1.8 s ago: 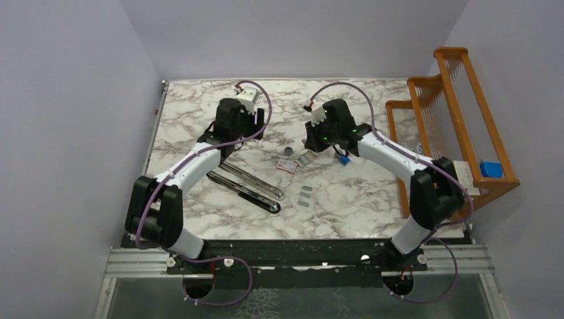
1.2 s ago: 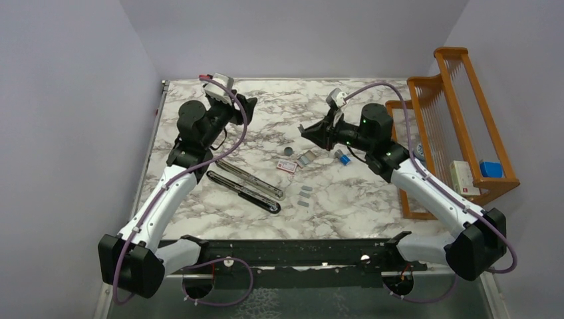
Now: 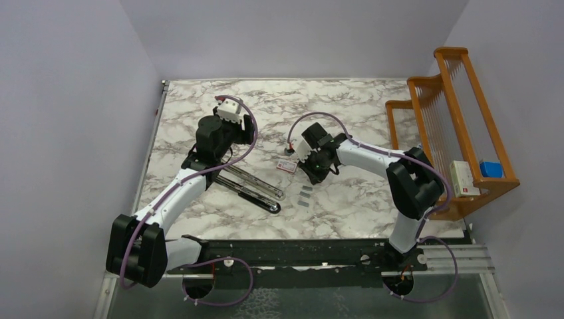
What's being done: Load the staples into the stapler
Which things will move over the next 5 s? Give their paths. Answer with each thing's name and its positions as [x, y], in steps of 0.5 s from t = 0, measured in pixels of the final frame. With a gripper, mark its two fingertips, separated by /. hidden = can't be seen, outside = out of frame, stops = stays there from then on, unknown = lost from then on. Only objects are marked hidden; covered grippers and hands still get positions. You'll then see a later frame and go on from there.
robot's left gripper: [238, 118]/[255, 123] [238, 118]/[255, 123] [238, 119]/[255, 124] [236, 123]/[254, 126] [234, 133]/[253, 134] [229, 139]/[251, 139] [223, 136]/[247, 134] [225, 139]/[249, 138] stops
robot's right gripper: [313, 183]/[314, 181] [311, 185]/[313, 181] [310, 179]/[315, 171] [309, 158]/[317, 152] [305, 156]/[314, 151] [304, 165]/[315, 161] [309, 169]/[320, 165] [312, 180]/[322, 175] [313, 184]/[320, 178] [312, 187]/[318, 182] [310, 185]/[313, 181]

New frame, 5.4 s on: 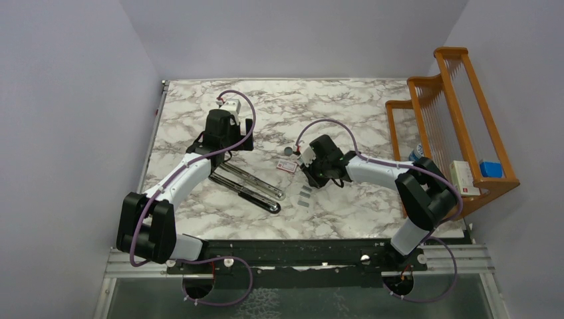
robot's right gripper: [310, 184]/[312, 182] [311, 185]/[312, 183] [304, 183]/[306, 182] [297, 182]/[298, 179] [284, 186]/[286, 182] [285, 185]/[288, 178] [287, 182]/[289, 179] [290, 186]/[293, 181] [288, 184]/[292, 180] stops

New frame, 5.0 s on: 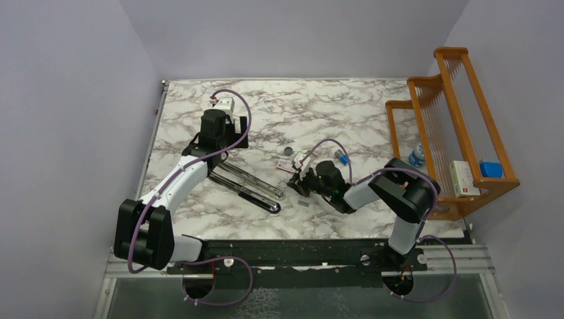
robot's left gripper: [221, 134]/[246, 135] [219, 135]/[244, 135] [199, 134]/[224, 129] [204, 143]/[226, 137] stops
robot's right gripper: [287, 184]/[289, 182] [288, 177]/[289, 175] [279, 167]/[281, 165] [268, 187]/[269, 185] stops

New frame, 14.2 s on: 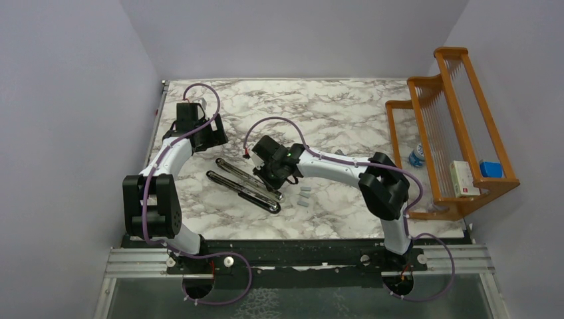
robot's right gripper: [269, 189]/[271, 187] [269, 189]/[271, 188] [270, 192]/[273, 188] [265, 185]/[270, 179] [267, 181]/[273, 175] [268, 185]/[274, 179] [267, 184]/[273, 179] [267, 185]/[273, 180] [267, 184]/[273, 179] [266, 187]/[271, 181] [268, 190]/[273, 185]

